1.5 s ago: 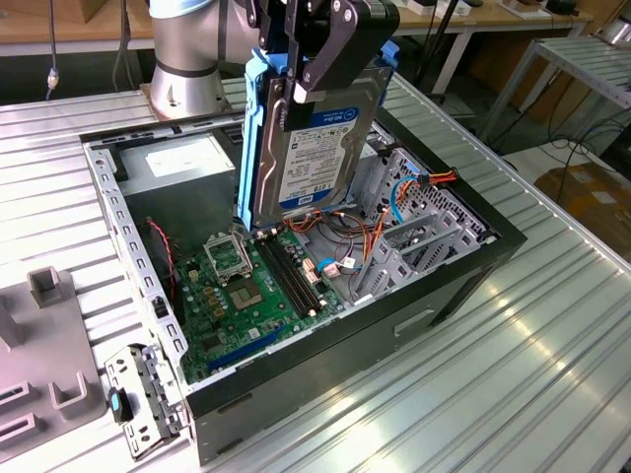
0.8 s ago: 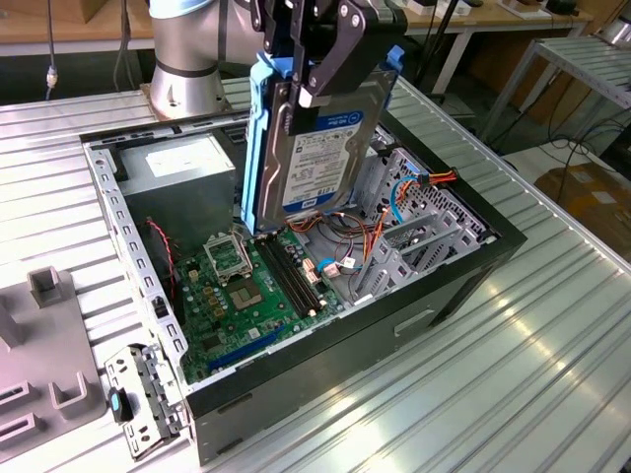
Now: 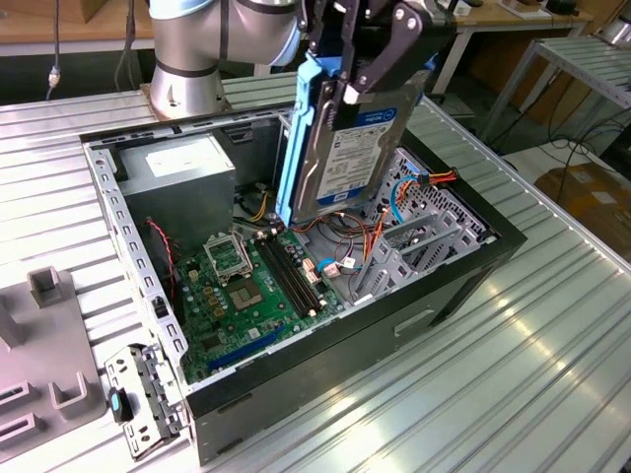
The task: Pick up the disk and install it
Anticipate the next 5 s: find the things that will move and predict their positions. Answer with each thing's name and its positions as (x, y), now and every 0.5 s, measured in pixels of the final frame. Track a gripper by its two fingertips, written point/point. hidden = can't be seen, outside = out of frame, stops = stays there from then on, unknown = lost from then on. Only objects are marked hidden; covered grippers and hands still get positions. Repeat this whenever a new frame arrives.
hard disk in blue caddy: (349, 143) (364, 146) (378, 150) (392, 153) (405, 155) (421, 151) (431, 148) (431, 148) (431, 148) (434, 148) (441, 150)
gripper: (318, 107)/(337, 127) (349, 105)/(368, 125) (373, 115)/(393, 135) (387, 119)/(408, 140) (397, 119)/(418, 139) (416, 115)/(437, 134) (425, 114)/(446, 132) (425, 114)/(446, 132) (425, 114)/(446, 132) (428, 113)/(449, 131) (435, 115)/(455, 133)

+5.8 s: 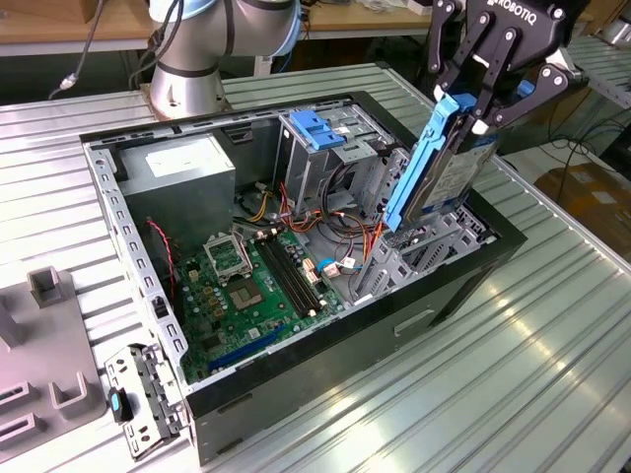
hard disk in blue caddy: (447, 163) (446, 171) (446, 176) (444, 181) (442, 185) (442, 185) (439, 189) (438, 191) stops
gripper: (442, 128)/(462, 146) (442, 137)/(461, 154) (443, 143)/(461, 160) (443, 150)/(461, 167) (441, 154)/(458, 170) (440, 154)/(458, 171) (438, 158)/(455, 175) (436, 160)/(454, 177) stops

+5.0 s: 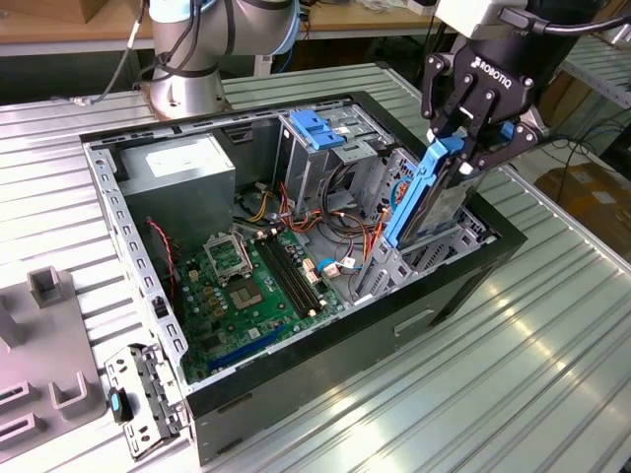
hard disk in blue caddy: (436, 195) (434, 198) (431, 202) (429, 205) (428, 208) (426, 211) (424, 214) (422, 219) (420, 223) (418, 226) (416, 229)
gripper: (435, 164)/(452, 181) (431, 169)/(448, 186) (429, 174)/(446, 190) (428, 177)/(444, 193) (426, 180)/(442, 196) (425, 182)/(440, 199) (423, 186)/(438, 202) (420, 190)/(436, 206) (417, 195)/(433, 212) (416, 199)/(431, 215) (414, 202)/(429, 218)

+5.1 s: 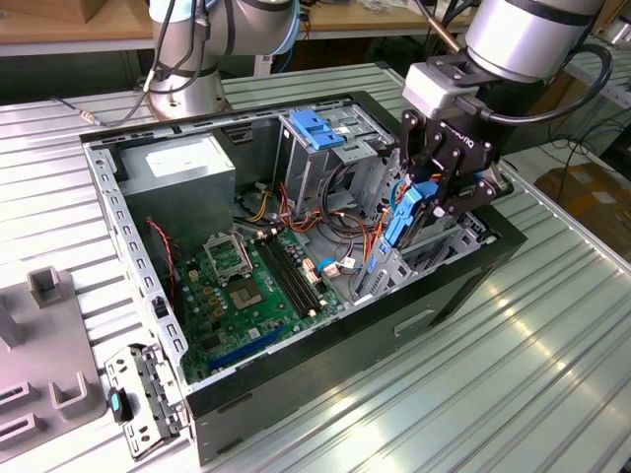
hard disk in blue caddy: (416, 230) (414, 233) (412, 236) (408, 245) (402, 255) stops
gripper: (413, 203)/(428, 219) (412, 206)/(426, 222) (410, 209)/(424, 225) (408, 212)/(423, 228) (408, 212)/(423, 228) (407, 210)/(425, 230) (411, 216)/(420, 226) (415, 220)/(416, 221) stops

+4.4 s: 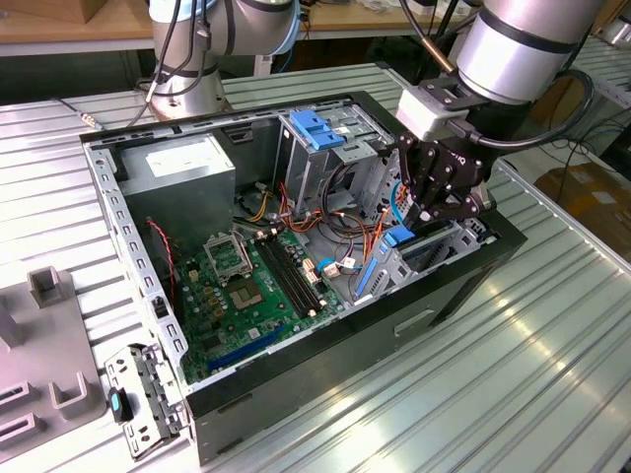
gripper: (416, 222)/(416, 222) (416, 222)/(416, 222) (420, 220)/(420, 220) (423, 219)/(423, 219) (423, 219)/(424, 219) (423, 219)/(424, 219) (424, 218)/(425, 218) (432, 215)/(432, 215) (435, 213)/(435, 214) stops

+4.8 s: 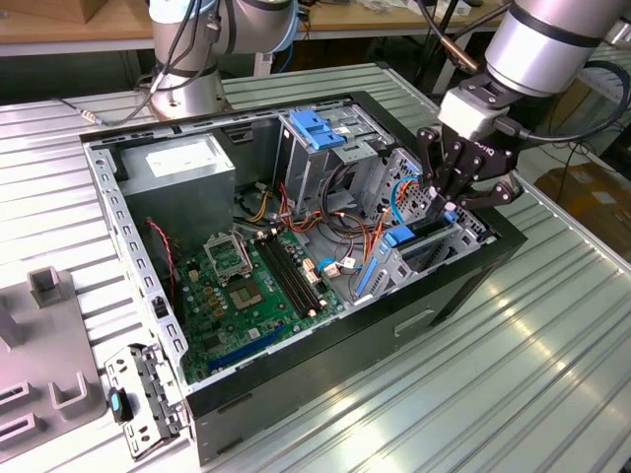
gripper: (437, 212)/(437, 212) (442, 210)/(442, 210) (448, 207)/(448, 208) (451, 205)/(452, 205) (454, 203)/(454, 203) (456, 201)/(457, 201) (457, 200)/(457, 201) (458, 199)/(459, 199) (455, 193)/(455, 193) (456, 187)/(456, 188) (457, 184)/(458, 184)

